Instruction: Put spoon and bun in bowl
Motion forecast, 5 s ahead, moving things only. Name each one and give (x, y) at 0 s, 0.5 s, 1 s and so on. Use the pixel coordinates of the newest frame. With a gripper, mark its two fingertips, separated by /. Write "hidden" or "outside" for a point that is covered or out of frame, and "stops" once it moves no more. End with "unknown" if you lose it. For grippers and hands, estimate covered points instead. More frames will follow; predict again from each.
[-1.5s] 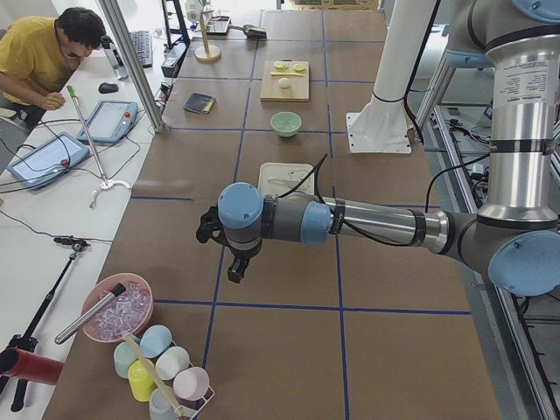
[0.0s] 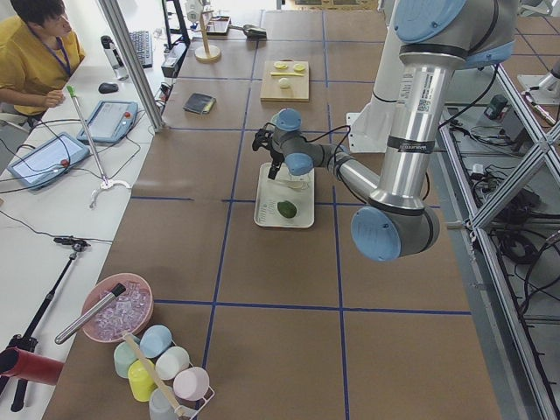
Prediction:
white spoon: (287, 183) (287, 183) (287, 183) (287, 176) (288, 149) (287, 131) (283, 127) (279, 123) (278, 124) hidden hidden
left gripper: (270, 178)/(273, 179) (271, 183)/(275, 185) (273, 182)/(276, 184) (275, 175)/(277, 176) (277, 149)/(279, 151) (277, 131)/(280, 132) (273, 124)/(277, 126) (269, 120)/(273, 122) (261, 132)/(265, 135) (258, 146)/(262, 149) (257, 153)/(261, 156)
right gripper: outside outside outside outside outside outside outside outside (280, 23)/(284, 24) (284, 49)/(286, 51) (286, 71)/(287, 74)

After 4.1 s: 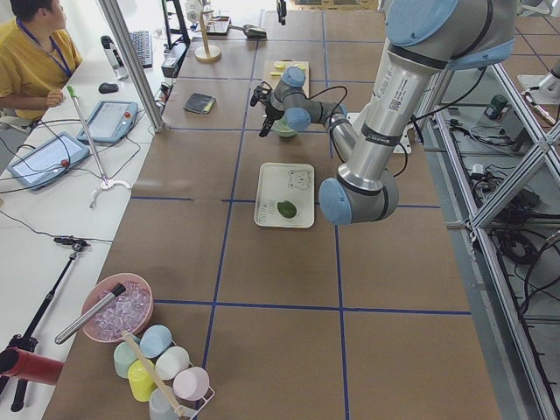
left gripper: (260, 135)/(263, 137) (258, 149)/(261, 151) (258, 153)/(261, 156) (258, 152)/(261, 154) (258, 151)/(262, 154) (259, 150)/(263, 153) (262, 150)/(266, 152) (265, 149)/(269, 152) (267, 150)/(271, 152) (266, 153)/(271, 156) (264, 165)/(268, 168)
right gripper: (280, 23)/(284, 24) (284, 56)/(287, 58) (286, 72)/(287, 75) (285, 79)/(286, 82) (284, 81)/(286, 84) (284, 84)/(286, 87) (283, 93)/(285, 96) (282, 102)/(285, 105) (282, 106)/(284, 109) (282, 100)/(284, 103) (281, 79)/(283, 82)

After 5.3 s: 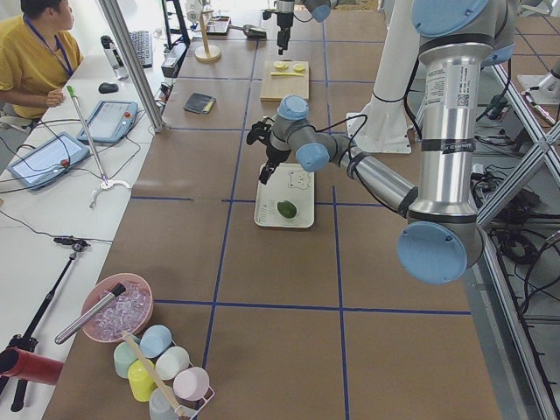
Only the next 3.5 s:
left gripper: (260, 182)/(264, 185) (245, 220)/(250, 223) (232, 257)/(238, 260) (246, 271)/(253, 274) (258, 283)/(264, 285) (257, 281)/(263, 283) (251, 278)/(257, 280) (246, 275)/(252, 276)
right gripper: (279, 52)/(282, 55) (283, 32)/(286, 35) (287, 14)/(290, 16) (286, 12)/(290, 13) (286, 10)/(289, 11) (286, 11)/(288, 11) (282, 11)/(285, 12) (278, 11)/(282, 12)

